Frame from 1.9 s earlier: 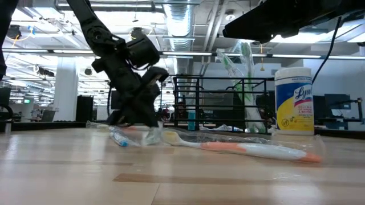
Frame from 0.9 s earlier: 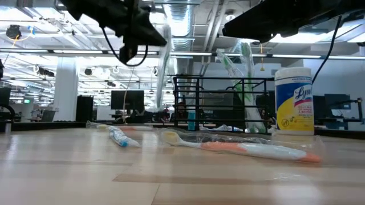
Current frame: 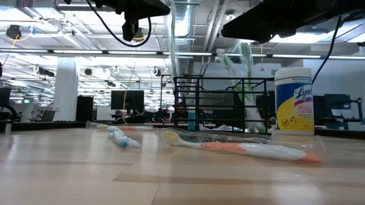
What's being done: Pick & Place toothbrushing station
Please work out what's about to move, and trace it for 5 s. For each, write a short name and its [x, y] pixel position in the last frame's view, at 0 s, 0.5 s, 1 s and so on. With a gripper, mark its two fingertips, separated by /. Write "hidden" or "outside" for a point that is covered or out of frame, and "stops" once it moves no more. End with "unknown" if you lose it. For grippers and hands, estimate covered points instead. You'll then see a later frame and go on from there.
green toothbrush in plastic wrapper: [173, 41] [181, 52] [184, 70] [184, 78] [181, 84] [183, 86] [186, 87] stops
robot's left gripper: [170, 12]/[170, 12] [180, 26]/[180, 26] [184, 45]/[184, 45] [184, 51]/[184, 51] [179, 61]/[179, 61] [178, 62]/[180, 57] [176, 41]/[177, 33] [172, 50]/[173, 46] [170, 68]/[173, 65] [183, 81]/[185, 79] [192, 91]/[195, 90]
robot's right gripper: [224, 31]/[222, 34] [224, 31]/[222, 34] [224, 31]/[222, 34] [224, 31]/[222, 34] [223, 32]/[222, 35] [223, 32]/[222, 35] [223, 32]/[222, 35] [222, 32]/[221, 35] [218, 39]/[218, 41] [215, 46]/[215, 47] [217, 53]/[217, 55]

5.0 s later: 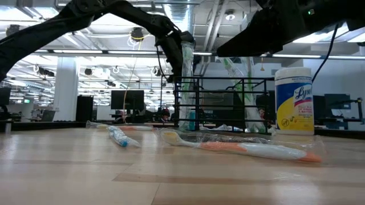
robot's left gripper: [192, 91]/[195, 90] [193, 95]/[196, 94] [191, 95]/[196, 95] [189, 104]/[193, 103] [190, 107]/[193, 107] [189, 111]/[193, 111] [191, 113]/[195, 113] [193, 113]/[196, 113] [194, 113]/[196, 113] [191, 118]/[193, 118] [192, 120]/[194, 120]
robot's right gripper: [217, 53]/[217, 55] [217, 53]/[217, 54] [217, 52]/[217, 55] [219, 56]/[219, 58] [219, 56]/[219, 58] [219, 56]/[219, 58] [219, 58]/[219, 60] [220, 58]/[219, 60] [220, 59]/[220, 60] stops

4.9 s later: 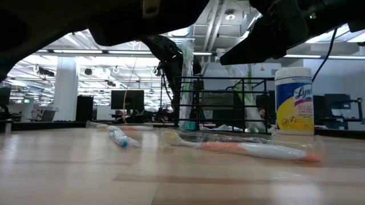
teal mouthwash bottle: [191, 118] [191, 111] [192, 98] [196, 84] [200, 76] [202, 73] [201, 55] [202, 46] [202, 45] [199, 46] [200, 56]
robot's left gripper: [192, 120]/[193, 120] [190, 115]/[192, 115] [194, 92]/[196, 92] [199, 81]/[200, 80] [203, 78]/[204, 76] [205, 75]/[206, 73] [204, 60]/[205, 56] [204, 49]/[205, 45] [206, 49]/[208, 44] [201, 53]/[203, 49] [204, 61]/[205, 57]

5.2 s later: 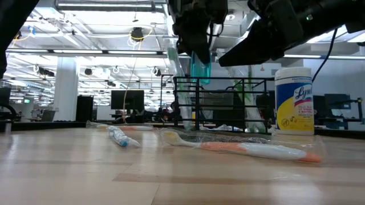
teal mouthwash bottle: [201, 62] [204, 62] [209, 65] [211, 67] [210, 79] [211, 85] [212, 89] [213, 93] [213, 93] [213, 96] [212, 105]
robot's left gripper: [205, 67]/[206, 64] [208, 64]/[209, 60] [213, 71]/[215, 67] [216, 75]/[218, 72] [216, 79]/[217, 76] [214, 88]/[216, 86] [217, 94]/[219, 92] stops

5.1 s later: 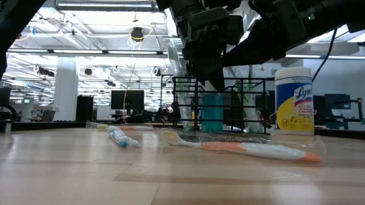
robot's left gripper: [217, 97]/[221, 93] [218, 96]/[221, 93] [218, 88]/[220, 84] [216, 71]/[217, 66] [212, 26]/[212, 17] outside outside outside [5, 8]/outside outside outside
robot's right gripper: [220, 63]/[220, 65] [220, 63]/[220, 65] [220, 63]/[220, 64] [219, 61]/[220, 63] [219, 60]/[219, 62] [219, 56]/[219, 58] [219, 52]/[219, 55] [217, 48]/[217, 51] [209, 32]/[209, 34] [215, 34]/[214, 36] [221, 34]/[219, 35]

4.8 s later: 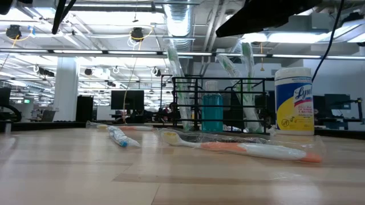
robot's left gripper: outside [7, 24]/outside outside outside outside outside outside outside outside outside outside
robot's right gripper: [219, 33]/[217, 35] [223, 35]/[221, 36] [223, 35]/[221, 37] [223, 36]/[221, 37] [224, 36]/[221, 38] stops

